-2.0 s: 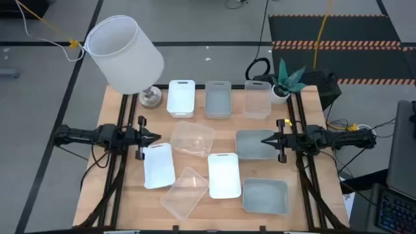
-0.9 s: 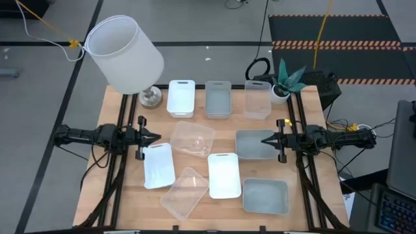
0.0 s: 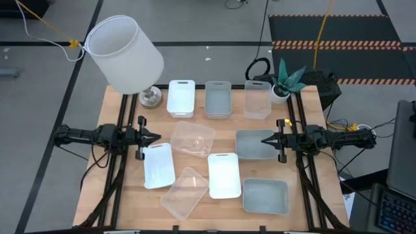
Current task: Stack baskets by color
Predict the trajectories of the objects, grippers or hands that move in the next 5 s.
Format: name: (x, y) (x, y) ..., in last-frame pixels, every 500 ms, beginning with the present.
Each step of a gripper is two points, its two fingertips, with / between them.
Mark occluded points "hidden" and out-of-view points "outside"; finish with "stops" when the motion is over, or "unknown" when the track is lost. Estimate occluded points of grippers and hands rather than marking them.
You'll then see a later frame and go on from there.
robot's right gripper: (261, 143)/(261, 143) (261, 143)/(261, 143) (261, 143)/(261, 143) (261, 143)/(261, 143) (262, 141)/(262, 141) (263, 134)/(263, 134) (250, 141)/(250, 141) (256, 148)/(256, 148) (265, 152)/(265, 152) (267, 156)/(267, 152) (271, 158)/(271, 151)

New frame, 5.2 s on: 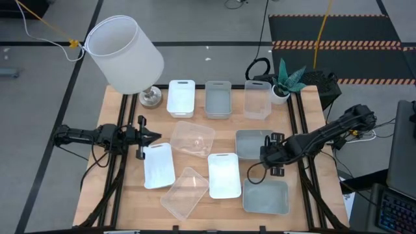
grey plastic basket: (256, 144) (256, 144) (256, 144) (255, 142) (252, 138) (250, 135) (248, 134) (246, 136) (244, 136) stops
robot's left gripper: (162, 136)/(162, 137) (162, 136)/(162, 137) (162, 136)/(162, 137) (162, 136)/(162, 137) (161, 134)/(161, 136) (168, 135)/(167, 144) (191, 147)/(189, 157) (216, 151)/(214, 161) (225, 143)/(221, 151) (228, 142)/(223, 148) (225, 144)/(224, 146)
robot's right gripper: (271, 158)/(271, 151) (271, 158)/(271, 153) (272, 157)/(272, 157) (272, 154)/(272, 154) (266, 151)/(266, 151) (266, 148)/(266, 148) (265, 143)/(265, 143) (263, 144)/(263, 144) stops

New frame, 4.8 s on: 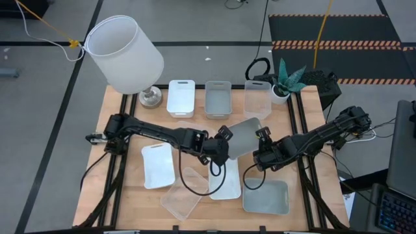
grey plastic basket: (243, 138) (242, 139) (241, 136) (239, 131) (232, 113) (221, 94) (215, 81) (214, 76) (216, 80) (218, 84) (220, 89)
robot's left gripper: (227, 142)/(223, 146) (224, 147)/(224, 147) (225, 148)/(225, 149) (225, 147)/(225, 147) (223, 132)/(223, 132) (217, 112)/(217, 112) (213, 97)/(213, 97) (214, 91)/(214, 91) (218, 84)/(218, 84) (218, 99)/(218, 99) (218, 104)/(218, 105)
robot's right gripper: (261, 145)/(261, 145) (260, 144)/(260, 143) (252, 148)/(251, 138) (252, 150)/(252, 136) (257, 155)/(257, 142) (258, 155)/(258, 145) (255, 146)/(257, 139) (255, 138)/(257, 132) (257, 136)/(260, 129) stops

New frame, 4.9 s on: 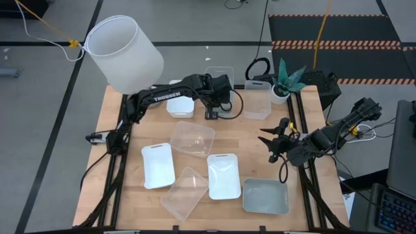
grey plastic basket: (220, 88) (220, 93) (219, 92) (219, 94) stops
robot's left gripper: (217, 103)/(217, 103) (218, 108)/(218, 108) (217, 108)/(217, 108) (217, 108)/(217, 109) (217, 108)/(217, 110) (218, 109)/(219, 115) (218, 117)/(218, 117) (218, 117)/(218, 117) (220, 114)/(220, 114) (220, 113)/(220, 114) (223, 120)/(223, 121)
robot's right gripper: (259, 136)/(261, 129) (259, 136)/(261, 129) (259, 137)/(261, 130) (259, 137)/(261, 130) (259, 137)/(261, 130) (259, 137)/(261, 130) (259, 137)/(261, 130) (259, 137)/(261, 130) (259, 137)/(261, 130) (259, 137)/(261, 130) (257, 144)/(258, 137)

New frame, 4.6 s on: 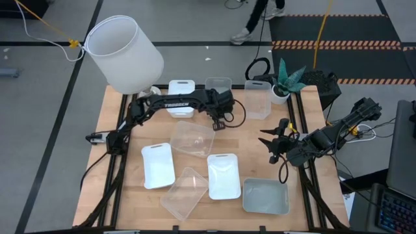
robot's left gripper: (220, 114)/(220, 115) (223, 125)/(223, 126) (218, 150)/(218, 151) (198, 153)/(198, 154) (192, 164)/(193, 165) (195, 156)/(195, 160) (200, 151)/(201, 159) (203, 150)/(204, 157) (206, 153)/(206, 158) (206, 156)/(206, 157) (203, 156)/(203, 157)
robot's right gripper: (259, 137)/(261, 131) (256, 150)/(257, 142) (254, 168)/(253, 160) (248, 180)/(247, 172) (252, 189)/(250, 181) (247, 188)/(245, 181) (247, 187)/(245, 179) (247, 186)/(245, 179) (248, 186)/(245, 179) (245, 181)/(243, 173) (236, 175)/(234, 168)

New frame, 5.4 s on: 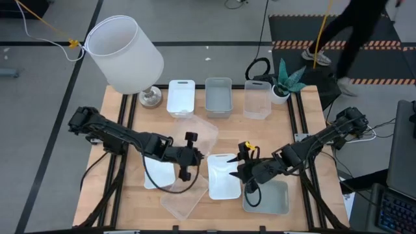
clear plastic basket: (194, 135) (206, 136) (211, 133) (212, 133) (213, 133) (224, 127) (244, 116) (254, 103) (260, 92) stops
robot's left gripper: (204, 157)/(204, 157) (214, 162)/(214, 162) (216, 157)/(216, 157) (215, 158)/(215, 158) (215, 159)/(215, 159) (221, 143)/(219, 151) (208, 132)/(210, 143) (200, 127)/(201, 133) (203, 127)/(204, 134) stops
robot's right gripper: (229, 172)/(227, 162) (226, 176)/(224, 164) (230, 170)/(227, 160) (226, 156)/(225, 149) (226, 153)/(226, 151) (230, 150)/(230, 150) (247, 137)/(247, 137) (253, 124)/(253, 124) (255, 112)/(255, 112) stops

